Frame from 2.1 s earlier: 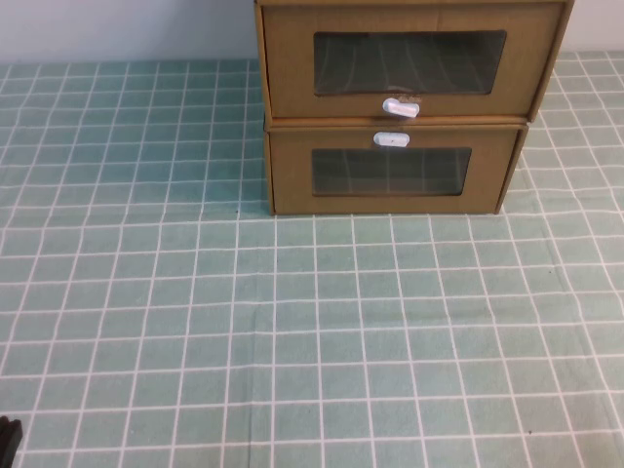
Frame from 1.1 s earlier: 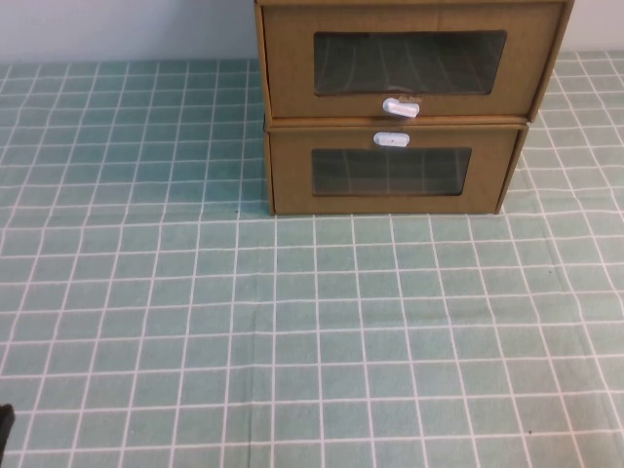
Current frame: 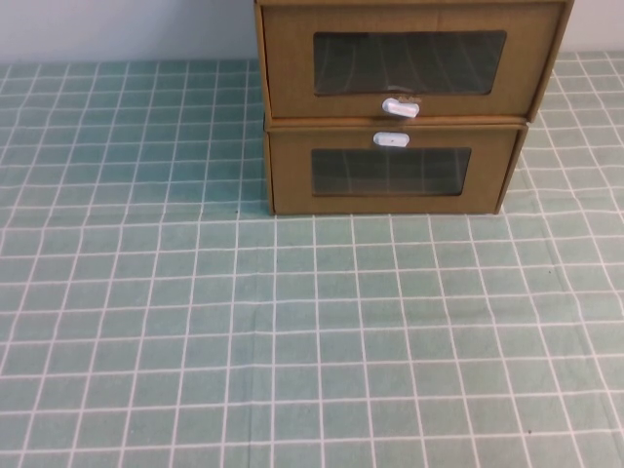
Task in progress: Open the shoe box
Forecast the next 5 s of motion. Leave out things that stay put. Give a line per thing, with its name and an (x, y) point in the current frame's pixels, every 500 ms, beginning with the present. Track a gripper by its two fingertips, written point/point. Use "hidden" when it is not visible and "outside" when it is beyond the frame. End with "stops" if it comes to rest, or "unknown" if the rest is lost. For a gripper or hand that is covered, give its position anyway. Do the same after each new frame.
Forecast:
brown cardboard shoe box drawer: (409, 60) (409, 60) (409, 60) (409, 63) (411, 71) (411, 72) (410, 66) (411, 70) (412, 74) stops
right gripper: outside outside outside (480, 181)/(507, 146) (510, 163)/(527, 129) (488, 174)/(500, 147) (414, 204)/(435, 183) (417, 172)/(444, 151) (408, 151)/(436, 133) (401, 137)/(430, 122) (398, 133)/(427, 120)

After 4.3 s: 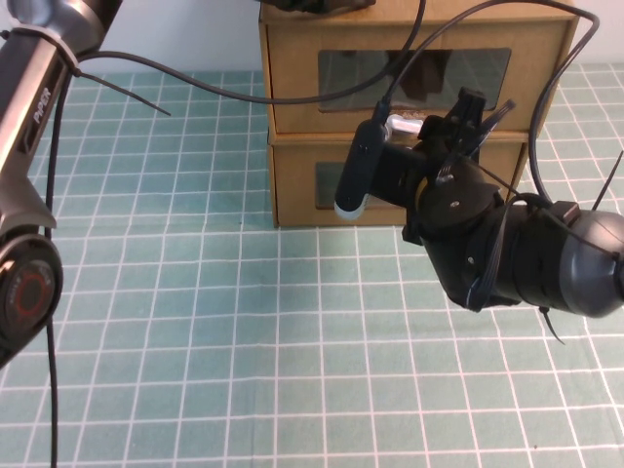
brown cardboard shoe box drawer: (412, 76) (412, 76) (412, 76) (412, 75) (410, 72) (408, 69) (407, 67) (409, 72) (408, 74) (417, 83) (424, 109)
right gripper: (402, 138)/(432, 123) (399, 134)/(428, 121) (397, 130)/(424, 119) (394, 128)/(421, 119) (392, 137)/(418, 129) (389, 145)/(415, 139) (388, 149)/(412, 144) (390, 133)/(412, 126) (390, 122)/(408, 115) (400, 130)/(418, 126) (402, 189)/(421, 186)

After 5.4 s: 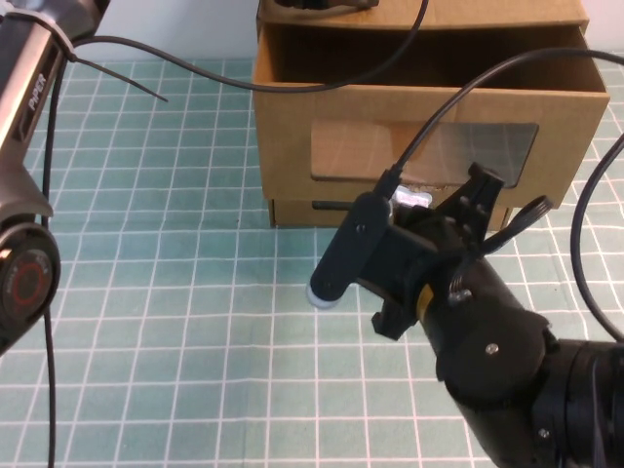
brown cardboard shoe box drawer: (425, 115) (425, 115) (425, 115) (425, 131) (425, 134) (424, 127) (424, 133) (426, 145) (428, 155) stops
right gripper: (403, 212)/(423, 211) (419, 190)/(447, 158) (444, 112)/(458, 93) (456, 119)/(472, 104) (464, 122)/(482, 107) (444, 127)/(468, 109) (411, 154)/(435, 134) (399, 187)/(420, 165) (397, 217)/(418, 192) outside outside

